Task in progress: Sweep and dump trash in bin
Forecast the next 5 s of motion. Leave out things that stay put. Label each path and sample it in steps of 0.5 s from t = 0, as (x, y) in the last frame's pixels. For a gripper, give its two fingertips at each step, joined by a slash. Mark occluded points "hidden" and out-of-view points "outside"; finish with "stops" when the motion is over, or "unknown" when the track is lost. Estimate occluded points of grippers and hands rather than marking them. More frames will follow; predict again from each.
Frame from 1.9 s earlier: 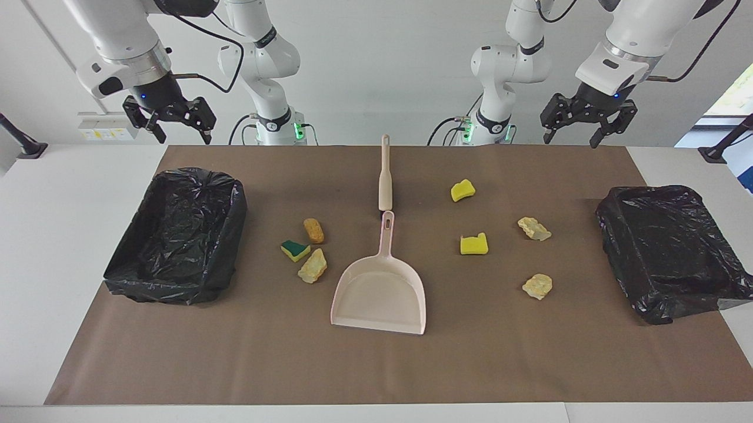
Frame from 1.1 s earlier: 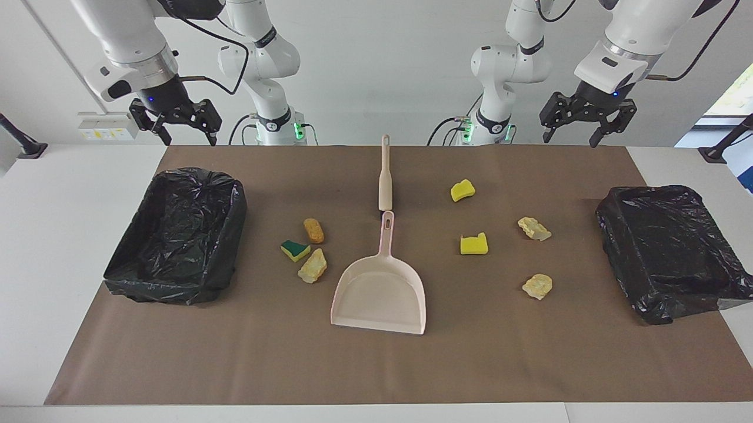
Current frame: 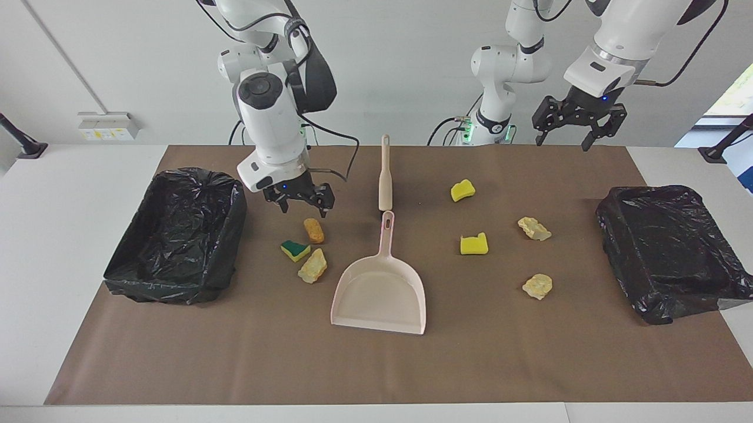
pink dustpan: (379, 286) (379, 286) (379, 286) (379, 286) (379, 286) (379, 286) (375, 286) (370, 279) (355, 251) (376, 236) (386, 234)
beige hand brush: (385, 179) (385, 179) (385, 179) (385, 179) (385, 179) (387, 179) (414, 199) (462, 225) (503, 233) (540, 258) (561, 292)
notched yellow sponge piece: (474, 244) (474, 244) (474, 244) (474, 244) (474, 244) (474, 244) (475, 244) (487, 243) (511, 240) stops
robot's left gripper: (542, 143)/(585, 147) (481, 154)/(519, 160) (423, 148)/(455, 155) (384, 144)/(412, 151) (374, 152)/(397, 157) (383, 158)/(392, 160) (405, 176)/(413, 176) (448, 199)/(456, 198) (480, 206)/(487, 203) (525, 225)/(534, 224) (566, 256)/(577, 260)
robot's right gripper: (287, 211)/(322, 215) (340, 227)/(373, 235) (364, 231)/(396, 237) (367, 230)/(398, 236) (370, 233)/(401, 239) (377, 237)/(393, 240) (378, 240)/(390, 240) (341, 226)/(353, 222) (308, 211)/(317, 203) (331, 219)/(335, 210) (343, 225)/(346, 216)

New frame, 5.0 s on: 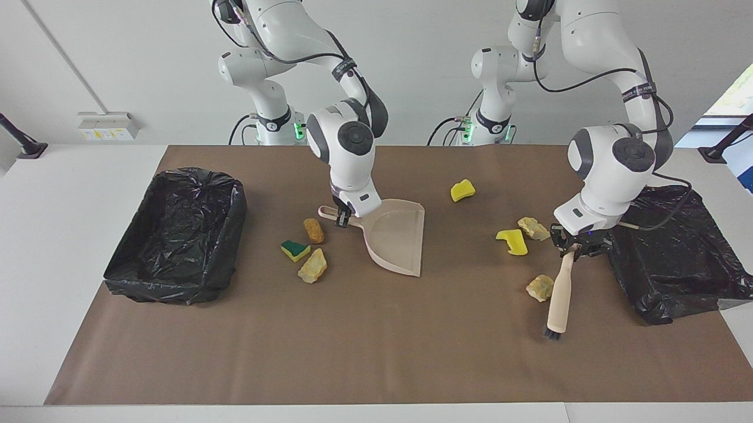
beige hand brush: (561, 293) (547, 277) (520, 248) (527, 224) (560, 210) (546, 206) (490, 210) (436, 212) (422, 202) (461, 176) (475, 168)
notched yellow sponge piece: (512, 241) (510, 239) (499, 229) (489, 220) (489, 220) (489, 220) (456, 212) (418, 205) (378, 228) stops
pale pastry piece: (534, 228) (534, 228) (534, 228) (534, 228) (534, 228) (531, 228) (479, 229) (422, 229) (410, 225) (415, 226) (418, 227)
pale pastry piece: (540, 287) (534, 273) (503, 251) (487, 242) (488, 243) (488, 243) (459, 249) (427, 256) stops
robot's left gripper: (565, 256)/(576, 259) (569, 248)/(578, 254) (529, 218)/(537, 223) (523, 188)/(532, 190) (560, 180)/(569, 179) (529, 181)/(537, 178) (476, 193)/(484, 192) (428, 186)/(437, 187) (418, 171)/(426, 172) (453, 145)/(461, 143) (454, 141)/(461, 136)

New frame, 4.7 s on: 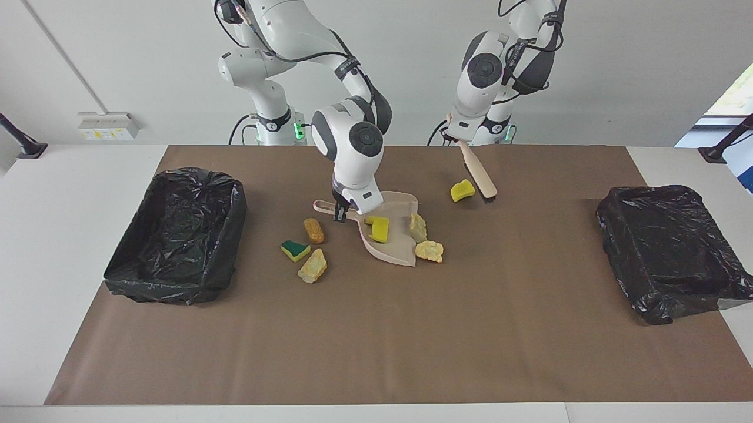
pink dustpan: (381, 226) (381, 226) (381, 226) (381, 226) (381, 226) (381, 226) (379, 228) (374, 240) (306, 236) (199, 216) (132, 209)
beige hand brush: (475, 168) (475, 168) (452, 201) (433, 206) (414, 211) (424, 209) (450, 211) (453, 203) (420, 175) (411, 169) (412, 169)
yellow sponge piece: (462, 190) (462, 190) (436, 215) (416, 216) (395, 217) (399, 217) (399, 219) (395, 229) (331, 220) (226, 197) (160, 191)
notched yellow sponge piece: (378, 228) (378, 228) (378, 228) (375, 224) (372, 220) (373, 219) (372, 220) (365, 228) (298, 221) (195, 201) (125, 193)
pale pastry piece: (418, 227) (419, 227) (419, 227) (397, 230) (375, 234) (375, 234) (373, 236) (363, 244) (292, 240) (186, 219) (117, 211)
pale pastry piece: (429, 251) (429, 251) (429, 251) (411, 248) (393, 246) (398, 245) (396, 248) (385, 261) (310, 259) (196, 242) (131, 230)
robot's left gripper: (455, 140)/(463, 137) (450, 150)/(456, 146) (428, 183)/(435, 179) (410, 188)/(418, 188) (416, 182)/(424, 184) (424, 179)/(432, 180) (444, 183)/(453, 183) (445, 175)/(453, 174) (413, 150)/(421, 150) (404, 148)/(412, 148) (403, 153)/(420, 152)
robot's right gripper: (338, 218)/(340, 209) (338, 219)/(340, 209) (338, 219)/(340, 209) (337, 219)/(340, 209) (337, 219)/(340, 209) (337, 219)/(340, 209) (336, 220)/(338, 210) (324, 225)/(329, 215) (251, 217)/(258, 206) (148, 198)/(157, 187) (57, 188)/(66, 178)

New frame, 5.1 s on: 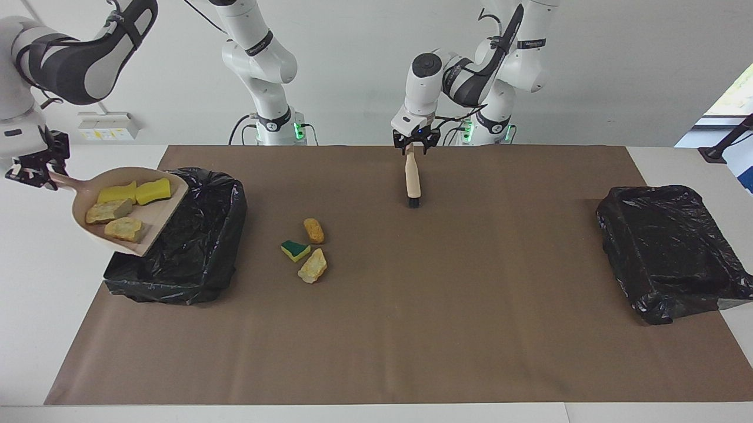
pink dustpan: (125, 208) (108, 214) (100, 216) (99, 215) (100, 212) (131, 215) (188, 225) (250, 227) (324, 241) (387, 255) (414, 265)
yellow sponge piece: (153, 190) (151, 197) (171, 216) (162, 220) (163, 216) hidden hidden (164, 215) stops
notched yellow sponge piece: (118, 193) (116, 199) (132, 201) (161, 210) (160, 230) (158, 233) hidden (158, 233) stops
pale pastry piece: (109, 210) (114, 217) (145, 219) (185, 228) (191, 229) (191, 229) hidden (191, 229) stops
pale pastry piece: (124, 229) (129, 236) (173, 249) (160, 257) (159, 258) (159, 258) hidden (159, 258) stops
robot's left gripper: (403, 154)/(422, 153) (422, 158)/(453, 160) (490, 148)/(529, 150) (530, 130)/(573, 133) (559, 131)/(603, 134) (571, 130)/(614, 134) (569, 130)/(613, 134) (570, 130)/(614, 134) (570, 130)/(614, 134) (574, 130)/(618, 134) (577, 130)/(620, 133)
robot's right gripper: (51, 187)/(61, 177) (35, 197)/(42, 185) (28, 201)/(33, 189) (26, 200)/(31, 188) (25, 190)/(31, 178) (57, 167)/(70, 158) (147, 170)/(162, 165) (220, 169)/(234, 167) (322, 182)/(335, 182) (384, 207)/(396, 207) (410, 219)/(422, 220)

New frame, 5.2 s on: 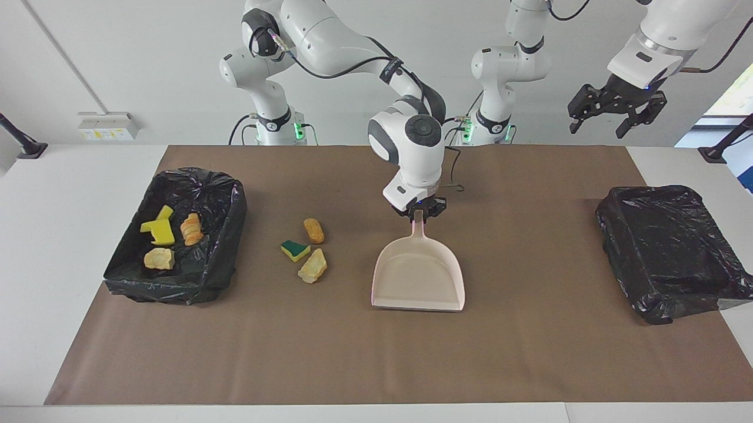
beige hand brush: hidden hidden (412, 169) (412, 169) (412, 169) (412, 169) (410, 169) (404, 168) (366, 163) (312, 189) (291, 210)
robot's left gripper: (577, 130)/(620, 133) (577, 130)/(620, 133) (577, 130)/(620, 133) (577, 130)/(620, 133) (525, 155)/(567, 160) (439, 207)/(475, 213) (402, 228)/(434, 233) (408, 235)/(423, 237) (425, 239)/(437, 242) (451, 242)/(459, 250) (445, 237)/(450, 246)
robot's right gripper: (412, 222)/(424, 222) (409, 225)/(426, 224) (377, 193)/(411, 191) (388, 154)/(419, 150) (391, 142)/(419, 139) (395, 143)/(422, 140) (401, 144)/(413, 143) (401, 143)/(409, 143) (363, 129)/(371, 129) (306, 156)/(315, 156) (268, 182)/(277, 182)

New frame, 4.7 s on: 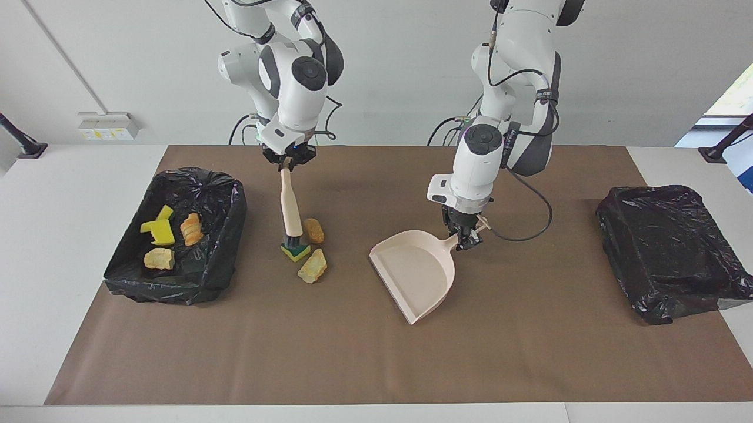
pink dustpan: (419, 270) (405, 258) (391, 247) (398, 237) (405, 232) (415, 235) (420, 237) (424, 238) (425, 239) (430, 238) (457, 235)
beige hand brush: (289, 203) (292, 214) (296, 225) (337, 214) (357, 201) (331, 201) (290, 239) (325, 239) (368, 217) (382, 197) (360, 181)
brown nugget: (313, 230) (314, 230) (314, 230) (354, 216) (376, 210) (384, 214) (389, 217) (392, 220) (409, 218) (428, 215) (456, 214)
green and yellow sponge piece: (295, 249) (302, 248) (310, 247) (351, 240) (381, 232) (397, 234) (402, 238) (408, 239) (422, 244) (438, 249) (465, 249)
pale yellow bread chunk: (313, 267) (314, 267) (315, 267) (321, 268) (324, 268) (324, 268) (324, 268) (351, 251) (391, 236) (421, 229) (444, 227)
robot's left gripper: (454, 241)/(460, 250) (436, 233)/(440, 242) (428, 234)/(430, 243) (434, 228)/(435, 237) (444, 222)/(446, 232) (453, 225)/(455, 234) (457, 224)/(460, 233) (461, 218)/(465, 227) (462, 217)/(467, 226) (466, 219)/(471, 227) (494, 221)/(498, 230)
robot's right gripper: (282, 168)/(291, 169) (268, 191)/(277, 191) (292, 192)/(300, 192) (332, 185)/(340, 184) (359, 168)/(367, 167) (326, 162)/(335, 162) (263, 205)/(272, 203) (306, 209)/(314, 207) (362, 178)/(369, 175) (368, 167)/(375, 163) (344, 144)/(353, 143)

